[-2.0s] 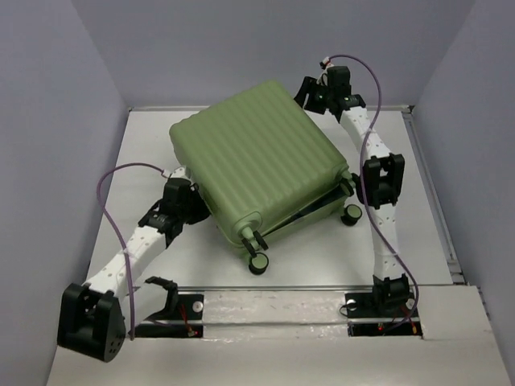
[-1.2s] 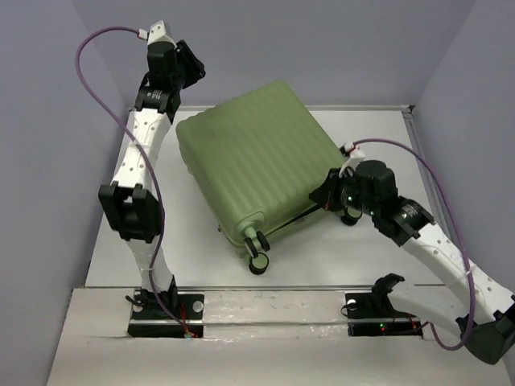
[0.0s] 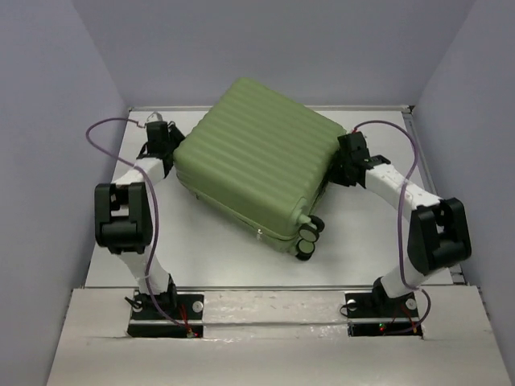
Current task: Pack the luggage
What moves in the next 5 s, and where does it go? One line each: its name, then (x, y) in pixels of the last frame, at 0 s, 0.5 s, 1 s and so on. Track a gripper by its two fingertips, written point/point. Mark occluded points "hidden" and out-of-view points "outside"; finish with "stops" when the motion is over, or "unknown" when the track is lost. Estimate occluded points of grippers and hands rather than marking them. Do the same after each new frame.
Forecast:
green hard-shell suitcase: (258, 164) (240, 157) (243, 155) (243, 155) (243, 155) (242, 152) (249, 154) stops
robot's left gripper: (188, 152)/(197, 145) (184, 203)/(194, 196) (156, 158)/(181, 144) (142, 141)/(162, 124) (145, 127)/(161, 111) (147, 133)/(160, 117) (159, 162)/(174, 146) (191, 160)/(211, 158) (249, 233)/(266, 237) (253, 224)/(272, 228) (253, 220)/(273, 224)
robot's right gripper: (330, 180)/(330, 180) (294, 112)/(315, 120) (309, 120)/(309, 120) (307, 189)/(307, 189) (308, 188)/(308, 188) (305, 173)/(305, 173) (317, 150)/(328, 152) (317, 189)/(318, 189) (306, 196)/(312, 193) (301, 202)/(306, 198) (300, 199)/(301, 197)

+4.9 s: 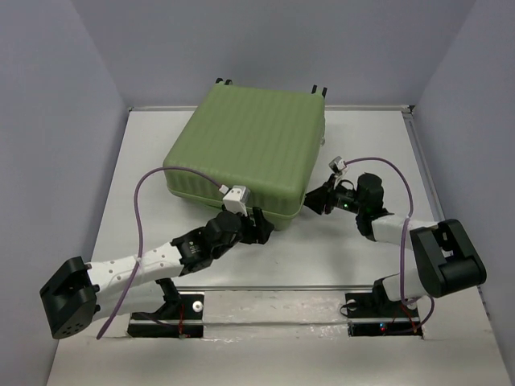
green hard-shell suitcase: (247, 155) (247, 155) (245, 154) (252, 146) (252, 146) (252, 146) (253, 146) (261, 149) (261, 156) stops
robot's left gripper: (254, 221)/(273, 225) (254, 207)/(275, 211) (251, 202)/(272, 206) (259, 195)/(280, 198) (180, 111)/(206, 101) (151, 143)/(167, 126) (169, 147)/(182, 130) (182, 168)/(194, 150) (190, 203)/(207, 189) (186, 191)/(207, 180) (178, 136)/(198, 122)
robot's right gripper: (300, 200)/(303, 196) (298, 202)/(298, 202) (291, 225)/(291, 225) (248, 264)/(248, 264) (268, 239)/(268, 239) (338, 161)/(338, 161) (329, 152)/(329, 152) (318, 140)/(318, 140) (303, 126)/(306, 126) (316, 107)/(326, 108) (335, 174)/(335, 174)

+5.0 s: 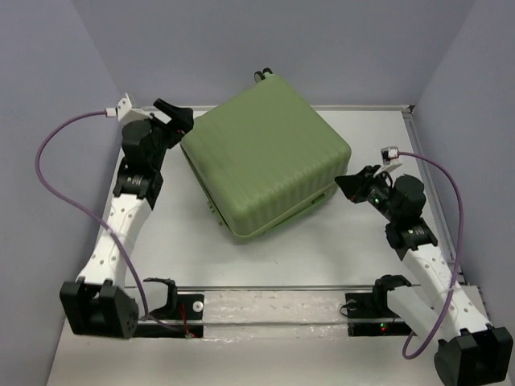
robot's left gripper: (171, 126)/(190, 110) (169, 141)/(178, 122) (182, 133)/(182, 115) (183, 119)/(181, 101) (179, 96)/(177, 78) (173, 106)/(174, 86) (166, 115)/(171, 96) (147, 90)/(160, 71) (194, 196)/(213, 189) (205, 220)/(224, 213) (209, 221)/(228, 215)
robot's right gripper: (335, 177)/(337, 177) (326, 190)/(340, 187) (324, 193)/(337, 190) (324, 195)/(336, 191) (325, 198)/(337, 195) (329, 196)/(340, 195) (334, 195)/(343, 195) (342, 190)/(342, 190) (343, 185)/(349, 185) (336, 183)/(343, 182) (335, 180)/(336, 180)

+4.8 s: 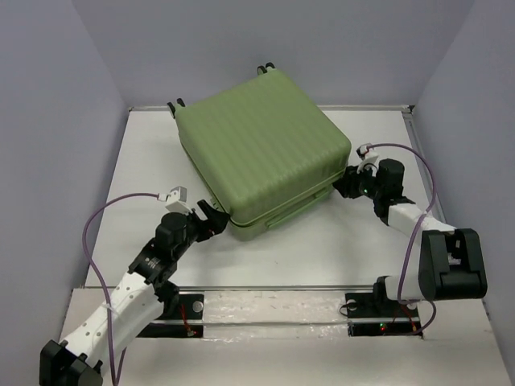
green hard-shell suitcase: (260, 152) (260, 151) (260, 151) (260, 149) (260, 150) (262, 149) (276, 150) stops
robot's left gripper: (208, 222)/(228, 215) (231, 233)/(250, 235) (256, 234)/(278, 241) (255, 230)/(277, 235) (217, 220)/(235, 216) (215, 214)/(233, 209) (233, 213)/(251, 210) (213, 181)/(237, 172) (185, 127)/(199, 110) (194, 113)/(202, 96) (197, 103)/(201, 89)
robot's right gripper: (332, 183)/(338, 181) (341, 180)/(343, 180) (339, 176)/(346, 175) (340, 172)/(340, 172) (339, 175)/(339, 175) (319, 196)/(319, 196) (250, 277)/(250, 277) (260, 258)/(260, 258) (282, 249)/(292, 241) (280, 258)/(293, 246) (288, 258)/(300, 247)

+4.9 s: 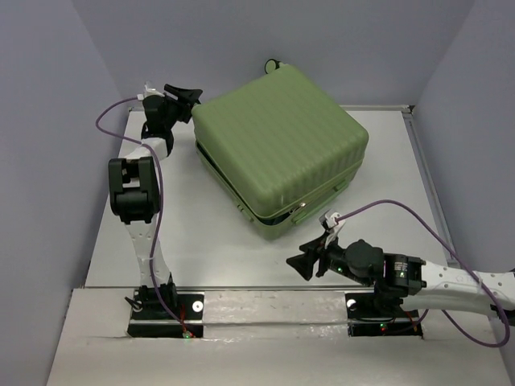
robot's left gripper: (197, 103)/(201, 91) (196, 94)/(200, 79) (192, 96)/(197, 79) (191, 96)/(195, 77) (194, 93)/(197, 74) (196, 112)/(198, 93) (195, 112)/(197, 93) (192, 139)/(195, 121) (151, 127)/(167, 109) (241, 239)/(251, 239) (263, 239)/(272, 241)
robot's right gripper: (286, 258)/(298, 246) (292, 254)/(308, 242) (306, 238)/(318, 233) (313, 219)/(325, 217) (305, 218)/(321, 214) (296, 224)/(318, 218) (298, 228)/(319, 221) (303, 236)/(318, 231) (298, 235)/(306, 231) (317, 225)/(324, 224) (321, 212)/(327, 211)

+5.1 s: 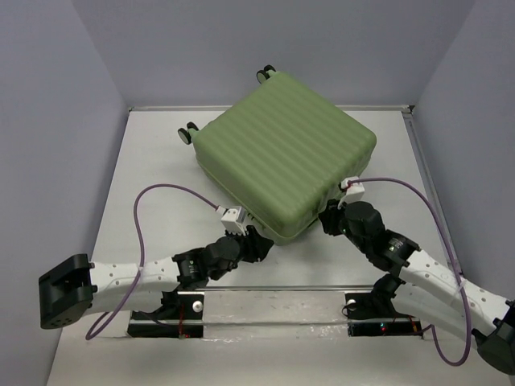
green hard-shell suitcase: (282, 156) (282, 156) (278, 150) (278, 148) (283, 142) (283, 142) (283, 142) (283, 142) (272, 151) (254, 158) (253, 158)
robot's left gripper: (263, 238)/(273, 240) (267, 229)/(277, 231) (268, 229)/(278, 230) (272, 221)/(282, 223) (279, 202)/(290, 204) (200, 127)/(222, 116) (195, 123)/(208, 106) (203, 104)/(205, 93) (175, 121)/(178, 110) (157, 159)/(161, 147) (176, 170)/(186, 155)
robot's right gripper: (320, 213)/(326, 212) (315, 218)/(322, 216) (312, 210)/(312, 210) (293, 235)/(293, 235) (245, 285)/(245, 285) (274, 260)/(274, 260) (286, 264)/(300, 255) (299, 250)/(317, 244) (344, 201)/(344, 201) (321, 170)/(322, 170) (318, 171)/(330, 172)

